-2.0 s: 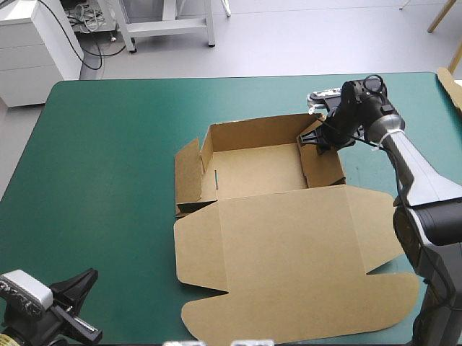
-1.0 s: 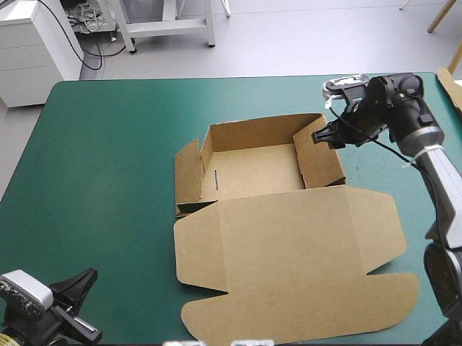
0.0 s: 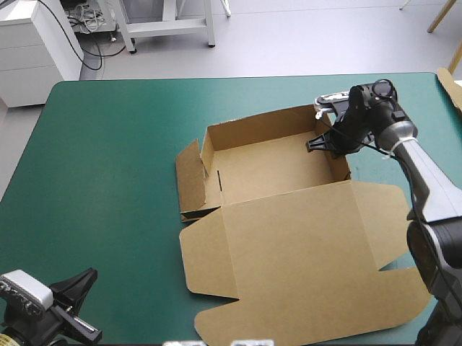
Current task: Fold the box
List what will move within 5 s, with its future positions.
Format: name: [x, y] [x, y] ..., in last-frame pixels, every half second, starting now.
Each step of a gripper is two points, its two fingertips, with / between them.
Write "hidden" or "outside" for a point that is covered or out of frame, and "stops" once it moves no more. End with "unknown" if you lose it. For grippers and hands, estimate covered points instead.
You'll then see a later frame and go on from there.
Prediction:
brown cardboard box: [296, 231] [317, 201] [320, 196] [320, 196] [320, 196] [319, 196] [317, 197] [317, 197] [316, 197] [312, 199] [307, 201]
left gripper: [92, 269]/[97, 272] [90, 268]/[99, 273] [84, 260]/[109, 274] [85, 226]/[115, 239] [104, 173]/[133, 184] [111, 137]/[134, 146] [105, 120]/[122, 129] [113, 132]/[129, 141] [141, 154]/[157, 161] [164, 161]/[176, 169] [185, 167]/[192, 175]
right gripper: [333, 157]/[341, 155] [375, 135]/[385, 134] [383, 131]/[393, 130] [383, 131]/[393, 130] [383, 131]/[393, 130] [381, 132]/[391, 131] [378, 132]/[388, 131] [378, 132]/[388, 131] [377, 132]/[387, 131] [372, 132]/[382, 131] [366, 132]/[376, 131]

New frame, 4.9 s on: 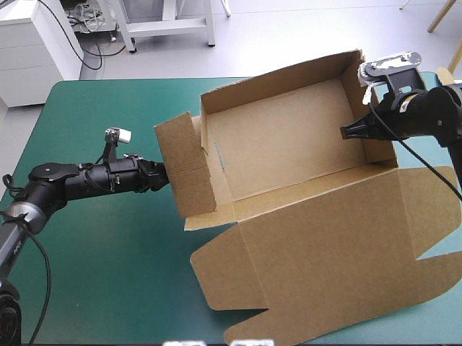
brown cardboard box: [309, 200] [301, 203] [300, 202] [302, 200] [304, 200] [303, 199] [303, 200] [302, 200] [303, 201] [304, 204] [288, 192]
left gripper: [183, 167]/[192, 176] [190, 165]/[193, 172] [185, 161]/[188, 169] [163, 153]/[171, 162] [127, 148]/[147, 158] [107, 153]/[126, 163] [96, 161]/[106, 167] [88, 160]/[102, 168] [106, 155]/[124, 163] [126, 151]/[140, 159] [154, 156]/[159, 163]
right gripper: [368, 132]/[378, 130] [358, 134]/[368, 132] [355, 133]/[365, 132] [357, 130]/[367, 128] [358, 126]/[369, 125] [357, 126]/[367, 124] [357, 127]/[367, 125] [357, 127]/[367, 125] [357, 129]/[367, 127] [357, 131]/[367, 130] [347, 122]/[357, 121]

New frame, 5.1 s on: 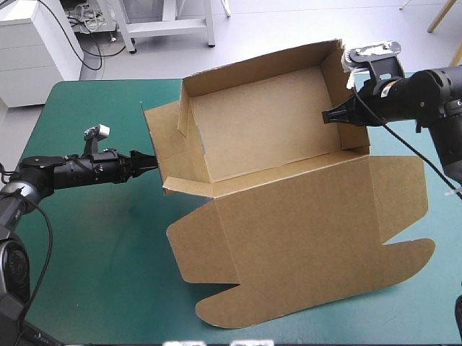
brown cardboard box: [284, 188] [283, 189] [289, 198] [282, 202] [270, 201] [260, 201] [257, 216] [256, 222] stops
left gripper: [161, 158]/[163, 164] [175, 151]/[177, 156] [196, 142]/[200, 148] [197, 132]/[199, 138] [191, 133]/[192, 138] [171, 134]/[182, 138] [171, 146]/[181, 147] [178, 151]/[186, 152] [183, 155]/[192, 156] [182, 148]/[196, 151] [170, 117]/[181, 119]
right gripper: [344, 120]/[354, 118] [343, 119]/[353, 118] [335, 123]/[345, 121] [321, 127]/[331, 125] [308, 127]/[319, 126] [301, 129]/[311, 128] [295, 142]/[304, 141] [294, 151]/[302, 149] [295, 153]/[303, 151] [291, 134]/[304, 131] [300, 113]/[311, 113]

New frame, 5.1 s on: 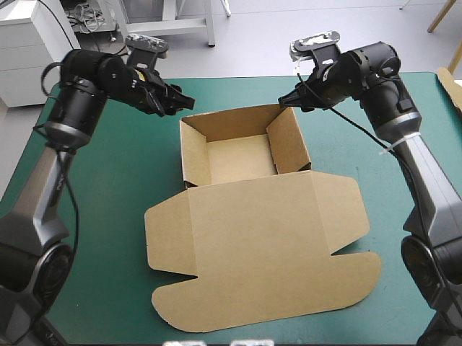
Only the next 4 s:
brown cardboard box: [256, 223] [256, 223] [256, 223] [267, 221] [318, 209] [385, 200] [406, 202] stops
left gripper: [167, 110]/[177, 111] [129, 132]/[139, 139] [112, 241]/[117, 243] [105, 265]/[110, 268] stops
right gripper: [302, 110]/[313, 110] [308, 112]/[320, 112] [291, 142]/[304, 139] [300, 152]/[311, 149] [358, 147]/[366, 145] outside outside outside [449, 99]/[461, 101]

